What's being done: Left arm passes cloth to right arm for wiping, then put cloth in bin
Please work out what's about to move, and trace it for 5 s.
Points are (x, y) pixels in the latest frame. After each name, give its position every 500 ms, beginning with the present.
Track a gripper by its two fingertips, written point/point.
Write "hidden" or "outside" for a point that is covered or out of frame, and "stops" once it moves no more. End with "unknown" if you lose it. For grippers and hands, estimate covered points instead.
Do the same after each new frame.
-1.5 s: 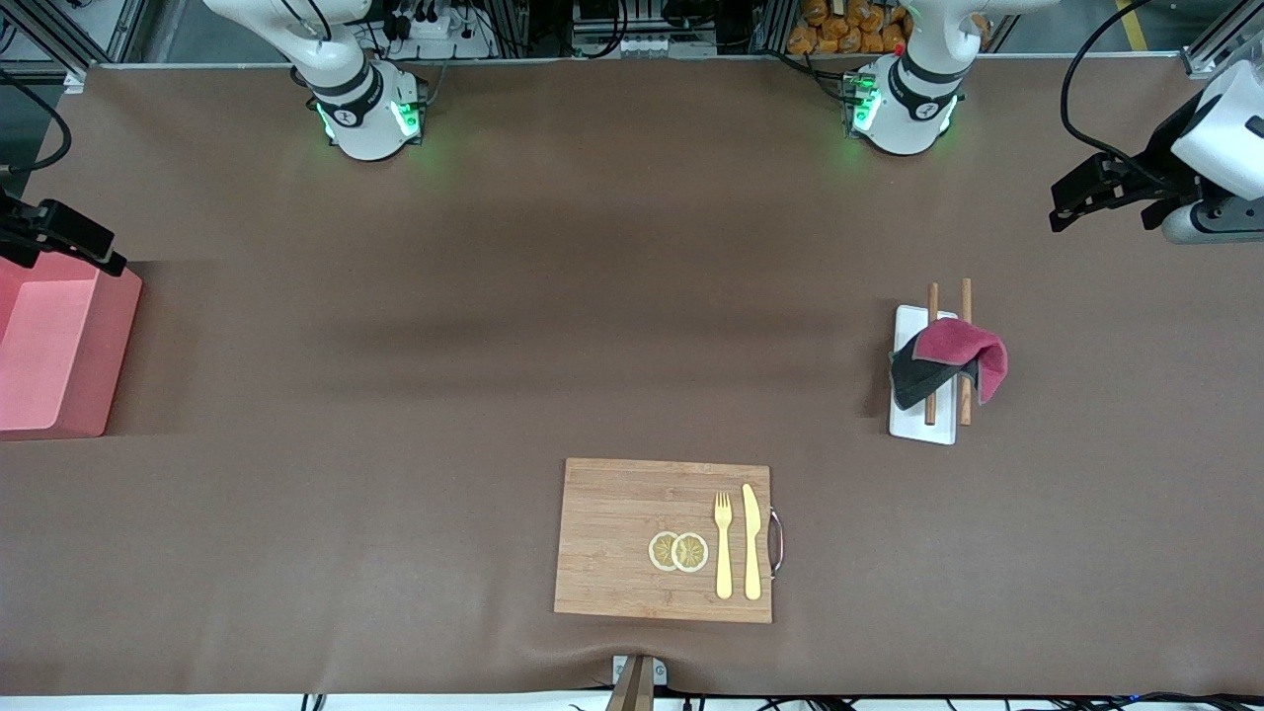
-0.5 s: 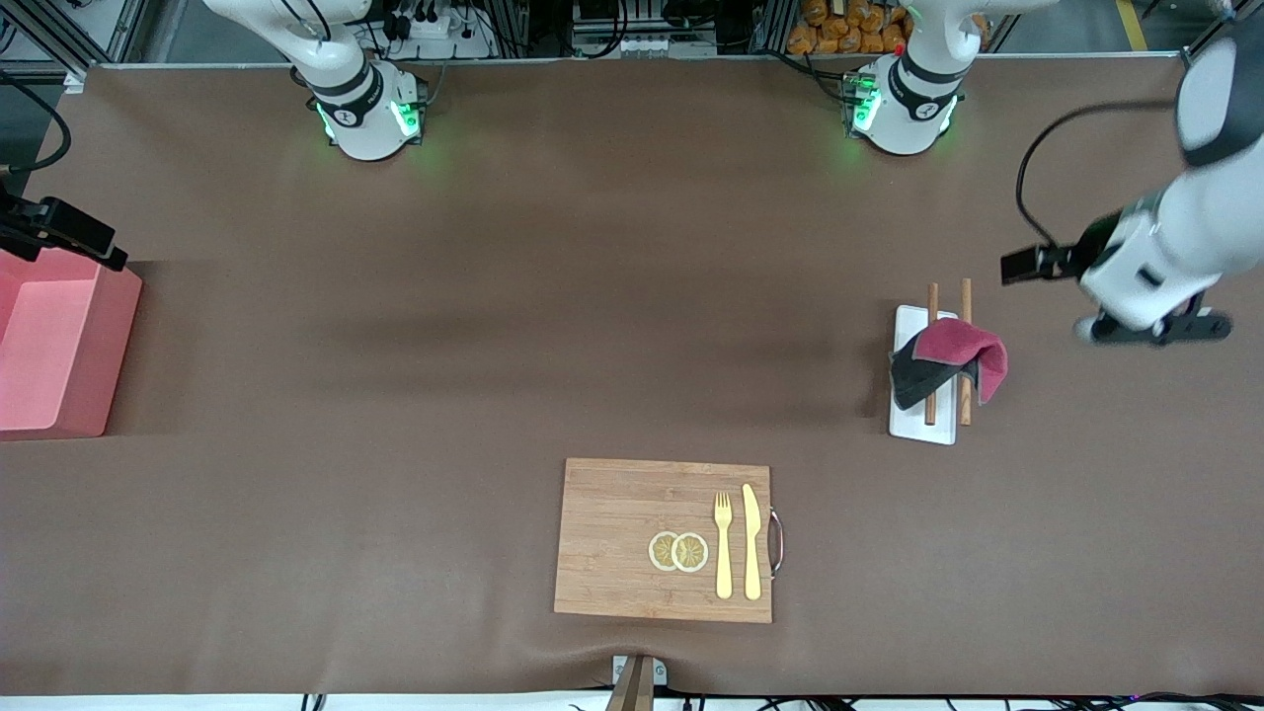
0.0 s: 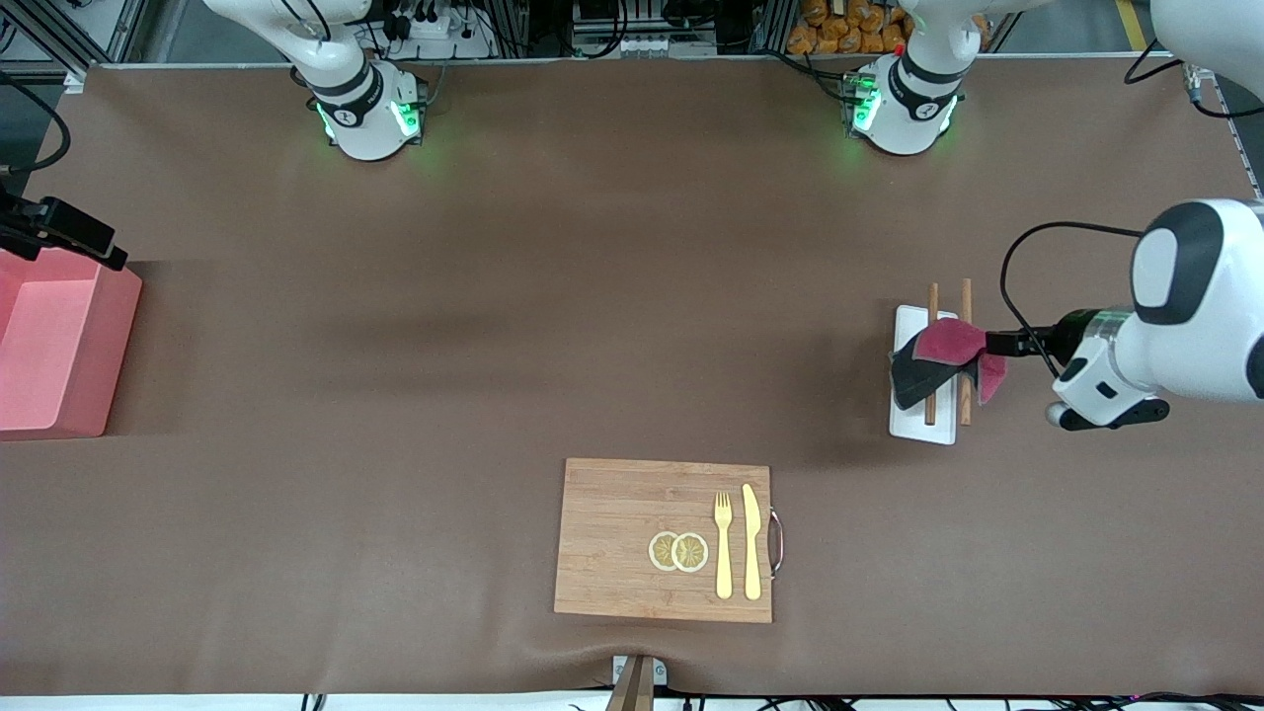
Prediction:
pink and grey cloth: (948, 361) (948, 361) (948, 361) (944, 360) (933, 373) (804, 336) (630, 320) (524, 308) (513, 308) (518, 311) (523, 314)
robot's left gripper: (990, 339)/(1052, 332) (983, 352)/(1034, 339) (970, 345)/(1002, 337) (985, 345)/(988, 344) (962, 355)/(965, 354) (817, 295)/(820, 294) (625, 271)/(628, 271) (500, 261)/(504, 259) stops
robot's right gripper: (40, 253)/(120, 262) (38, 250)/(117, 260) (33, 248)/(112, 258) (36, 249)/(114, 260) (37, 251)/(115, 262) (39, 252)/(116, 262) (161, 216)/(214, 248) (295, 205)/(335, 257) (385, 228)/(413, 288) (471, 253)/(492, 317) (525, 254)/(546, 310)

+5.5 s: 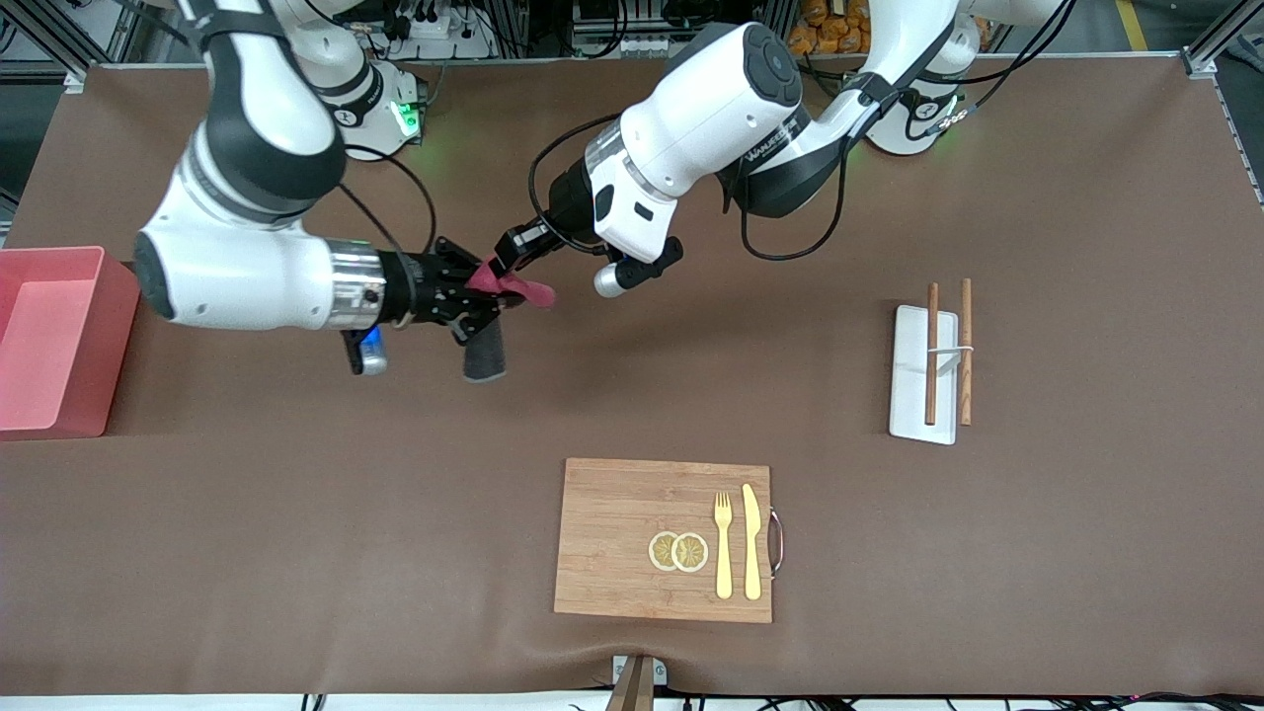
pink and grey cloth: (496, 318) (485, 341) (475, 380) (363, 402) (275, 409) (268, 405) (335, 398) (311, 385) (185, 369) (58, 353) (20, 349)
robot's left gripper: (493, 269)/(509, 263) (556, 287)/(604, 258) (731, 349)/(779, 312) (915, 337)/(972, 306) (1016, 265)/(1092, 252) (1084, 226)/(1164, 227) (1062, 219)/(1146, 224) (1062, 221)/(1153, 229) (1070, 210)/(1162, 223) (1049, 208)/(1140, 221) (1051, 212)/(1141, 224)
robot's right gripper: (517, 287)/(520, 296) (522, 317)/(524, 321) (489, 362)/(491, 365) (375, 386)/(378, 387) (215, 384)/(219, 385) (201, 376)/(205, 377) (341, 380)/(344, 381) (392, 374)/(395, 375) (236, 361)/(239, 361) (26, 314)/(31, 313) outside

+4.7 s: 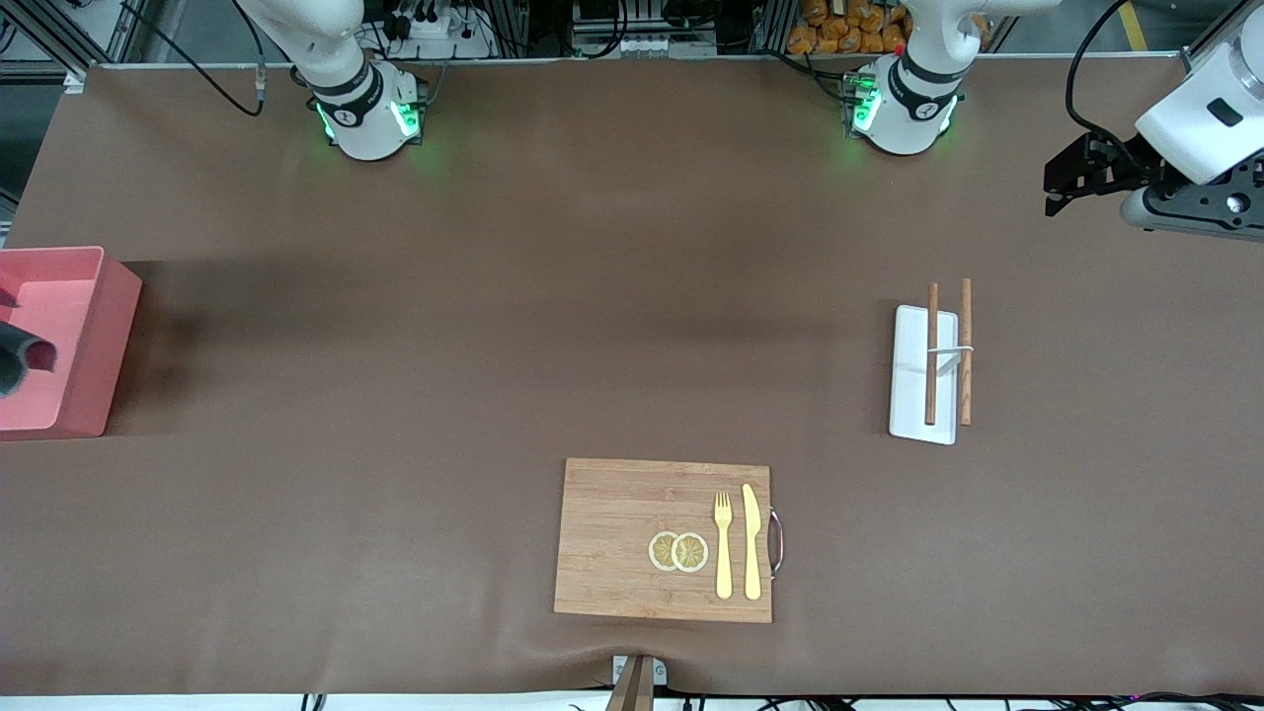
pink and grey cloth: (12, 348) (25, 351) (39, 353) (39, 354) hidden hidden (39, 354) stops
robot's right gripper: outside outside outside/(0, 336) outside/(5, 352) (74, 397)/(139, 385) (162, 382)/(229, 386) (57, 315)/(132, 324) (40, 241)/(120, 247) (19, 273)/(102, 280) outside/(79, 298) outside/(79, 297)

